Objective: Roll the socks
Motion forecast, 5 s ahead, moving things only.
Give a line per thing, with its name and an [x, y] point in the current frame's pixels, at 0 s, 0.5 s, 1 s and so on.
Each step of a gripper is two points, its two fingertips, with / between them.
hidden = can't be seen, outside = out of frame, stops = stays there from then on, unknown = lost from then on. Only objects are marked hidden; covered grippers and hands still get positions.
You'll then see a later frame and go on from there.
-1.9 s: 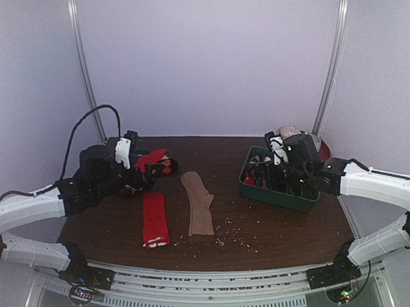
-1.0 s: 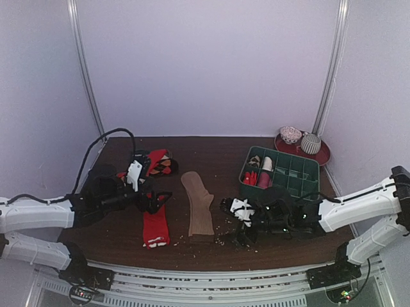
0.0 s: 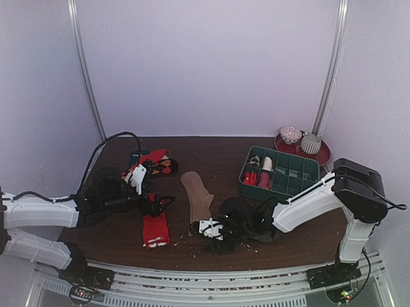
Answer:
left gripper: [176, 198]/[160, 211] [176, 208]/[161, 219] [182, 220]/[168, 230] [199, 233]/[189, 240] [205, 236]/[195, 242] [205, 235]/[199, 238] [205, 235]/[201, 237] [203, 235]/[201, 237] stops
right gripper: [203, 248]/[219, 253] [199, 238]/[213, 239] [196, 231]/[210, 230] [199, 232]/[210, 231] [204, 232]/[211, 231] [206, 232]/[212, 232] [209, 231]/[215, 233] [210, 232]/[221, 237] [212, 243]/[227, 248] stops

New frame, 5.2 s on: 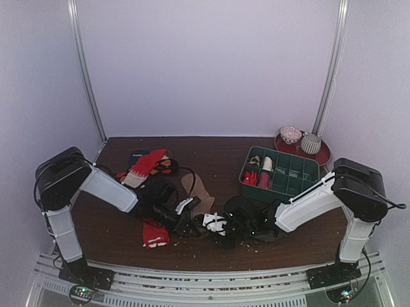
tan ribbed sock: [200, 205] [199, 202] [201, 202] [202, 204] [204, 205] [206, 205] [207, 206] stops
left gripper: [201, 234]/[198, 237] [197, 228]/[194, 231] [199, 226]/[190, 232] [203, 234]/[194, 240] [205, 239]/[196, 245] [208, 235]/[200, 243] [210, 234]/[203, 240] [208, 235]/[206, 239] [207, 235]/[205, 239] [207, 235]/[204, 239] [207, 235]/[201, 240]
right gripper: [211, 240]/[225, 248] [205, 231]/[217, 235] [209, 229]/[217, 230] [210, 231]/[217, 231] [212, 232]/[219, 233] [213, 233]/[220, 233] [216, 231]/[224, 233] [222, 229]/[232, 234] [216, 239]/[233, 245] [213, 235]/[229, 243] [214, 235]/[225, 239]

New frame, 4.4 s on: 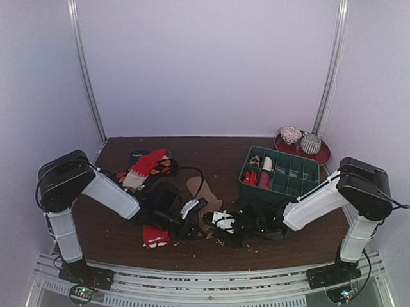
left gripper: [207, 235]/[204, 239] [207, 235]/[201, 239] [206, 235]/[198, 240] [213, 235]/[205, 240] [215, 240]/[204, 244] [214, 239]/[208, 242] [214, 236]/[210, 240] [214, 235]/[211, 239] [214, 235]/[211, 239] [201, 220]/[190, 228] [201, 232]/[189, 239]
right gripper: [213, 235]/[229, 244] [214, 235]/[225, 240] [214, 235]/[222, 237] [217, 237]/[223, 237] [217, 237]/[223, 237] [218, 237]/[224, 238] [222, 238]/[235, 243] [225, 243]/[240, 249] [222, 243]/[236, 249] [215, 235]/[226, 238] [210, 237]/[217, 238]

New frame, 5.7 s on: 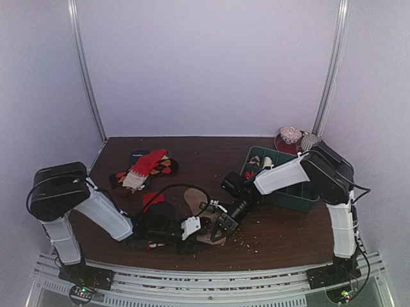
left gripper: [209, 244]/[197, 250] [211, 241]/[204, 245] [210, 239]/[204, 243] [207, 238]/[203, 240] [202, 236]/[196, 240] [195, 234]/[186, 240] [191, 234]/[179, 241] [199, 241]/[188, 247] [200, 238]/[194, 243] [199, 236]/[196, 240] [198, 235]/[195, 239]
right gripper: [211, 240]/[217, 240] [214, 240]/[220, 240] [216, 243]/[225, 246] [218, 247]/[231, 252] [214, 245]/[226, 249] [209, 241]/[219, 244] [204, 238]/[212, 239] [204, 242]/[210, 243] [209, 242]/[219, 243] [214, 241]/[229, 245] [210, 249]/[225, 256]

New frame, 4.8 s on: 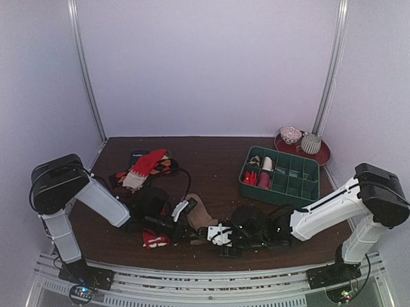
left gripper: [198, 235]/[195, 239] [198, 235]/[195, 239] [189, 219]/[177, 227] [189, 238]/[175, 247] [199, 244]/[188, 249] [200, 247]/[189, 252] [202, 242]/[196, 246] [203, 239]/[199, 243] [202, 238]/[199, 242] [200, 237]/[197, 241] [196, 235]/[189, 240]
right gripper: [211, 250]/[227, 256] [208, 248]/[221, 255] [203, 238]/[216, 242] [199, 238]/[206, 238] [201, 242]/[207, 242] [202, 242]/[208, 242] [210, 239]/[218, 240] [216, 239]/[228, 243] [216, 242]/[230, 248] [211, 241]/[225, 247] [205, 240]/[218, 243]

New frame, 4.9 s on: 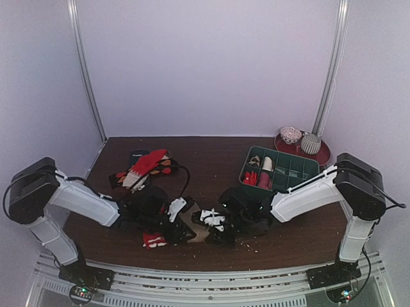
left gripper: [196, 235]/[191, 239] [194, 236]/[183, 243] [195, 239]/[181, 247] [199, 242]/[186, 248] [196, 240]/[184, 247] [195, 239]/[184, 246] [197, 238]/[190, 243] [200, 237]/[194, 242] [200, 236]/[195, 241] [199, 235]/[195, 241] [189, 232]/[181, 240]
right gripper: [206, 240]/[220, 244] [202, 240]/[212, 241] [201, 240]/[208, 240] [201, 240]/[208, 240] [201, 240]/[208, 240] [201, 240]/[208, 240] [207, 242]/[216, 243] [209, 240]/[222, 245] [207, 238]/[223, 244] [202, 235]/[219, 241] [200, 234]/[218, 241]

